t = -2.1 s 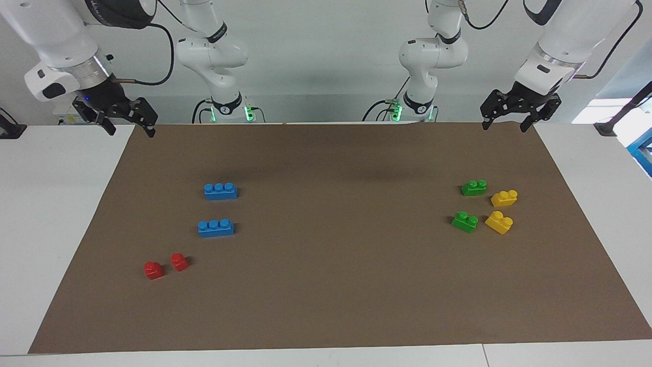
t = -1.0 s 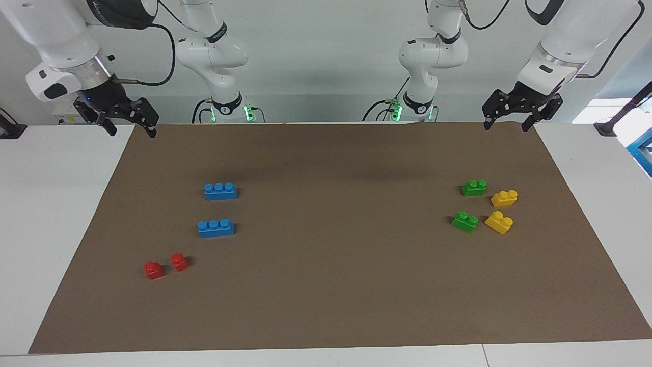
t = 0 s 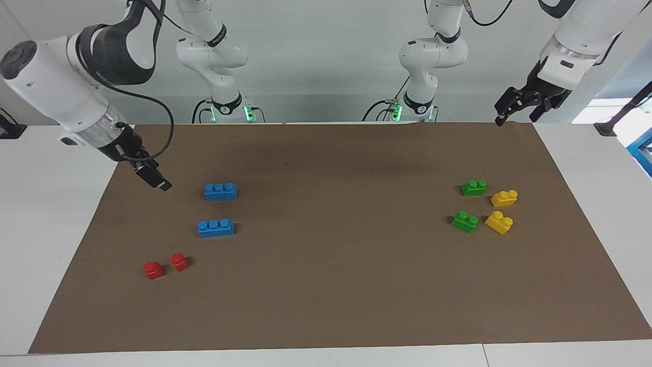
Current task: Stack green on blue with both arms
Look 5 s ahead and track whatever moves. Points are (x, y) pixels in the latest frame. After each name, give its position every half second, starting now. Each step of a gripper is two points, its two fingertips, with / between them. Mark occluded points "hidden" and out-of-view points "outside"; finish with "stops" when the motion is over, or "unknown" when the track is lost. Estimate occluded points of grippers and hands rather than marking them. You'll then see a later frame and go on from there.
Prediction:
long blue brick: (216, 228) (216, 228) (216, 228) (216, 228) (216, 228) (216, 228) (215, 228) (223, 227) (280, 214) (318, 214) (339, 215)
robot's left gripper: (499, 123)/(533, 121) (498, 138)/(521, 126) (493, 161)/(504, 143) (482, 194)/(488, 173) (479, 216)/(482, 195) (475, 227)/(478, 206) (471, 233)/(474, 212) (471, 236)/(474, 215) (471, 236)/(473, 215) (472, 236)/(474, 222) (472, 234)/(473, 226)
robot's right gripper: (157, 169)/(167, 189) (177, 192)/(178, 218) (192, 206)/(191, 233) (201, 211)/(202, 237) (204, 218)/(206, 243) (208, 221)/(209, 243) (206, 228)/(206, 237) (211, 228)/(211, 237) (271, 211)/(271, 222) (315, 211)/(314, 221) (330, 212)/(329, 221)

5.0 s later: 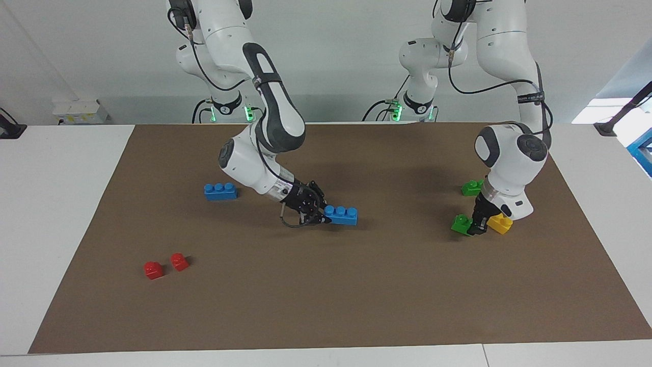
green brick: (464, 224) (449, 218) (418, 205) (386, 193) (361, 186) (360, 192) (358, 195) (354, 198) stops
robot's left gripper: (472, 234)/(473, 226) (474, 229)/(476, 221) (433, 219)/(434, 209) (400, 201)/(400, 192) (373, 194)/(372, 185) (371, 199)/(369, 191) (370, 203)/(368, 195) (364, 205)/(362, 196) (363, 209)/(362, 201) (374, 215)/(372, 195) (408, 208)/(409, 184)
robot's right gripper: (329, 212)/(328, 221) (336, 206)/(336, 215) (337, 207)/(337, 215) (339, 206)/(339, 214) (339, 206)/(340, 214) (339, 206)/(340, 214) (339, 206)/(340, 214) (339, 206)/(340, 214) (339, 206)/(340, 214) (339, 206)/(340, 214) (332, 204)/(332, 224)

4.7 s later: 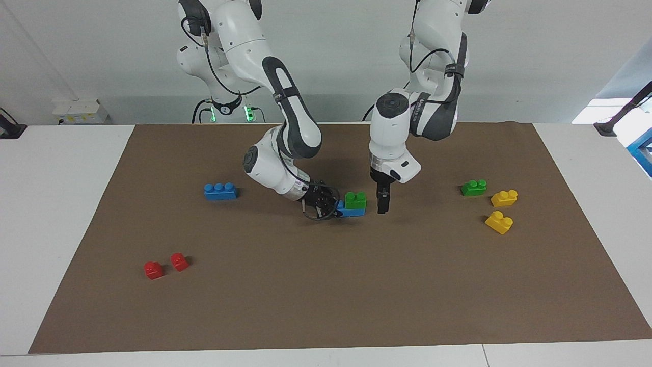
robot's left gripper: (385, 213)/(384, 190) (421, 206)/(423, 183) (466, 189)/(476, 168) (498, 160)/(523, 149) (501, 146)/(532, 140) (498, 138)/(527, 134) (499, 137)/(528, 133) (500, 137)/(531, 133) (500, 137)/(531, 133) (508, 134)/(540, 130) (509, 138)/(540, 134)
robot's right gripper: (336, 207)/(338, 219) (321, 203)/(321, 225) (254, 200)/(266, 217) (186, 193)/(210, 201) (157, 168)/(190, 170) (146, 146)/(183, 145) (140, 144)/(177, 143) (134, 144)/(171, 142) stops

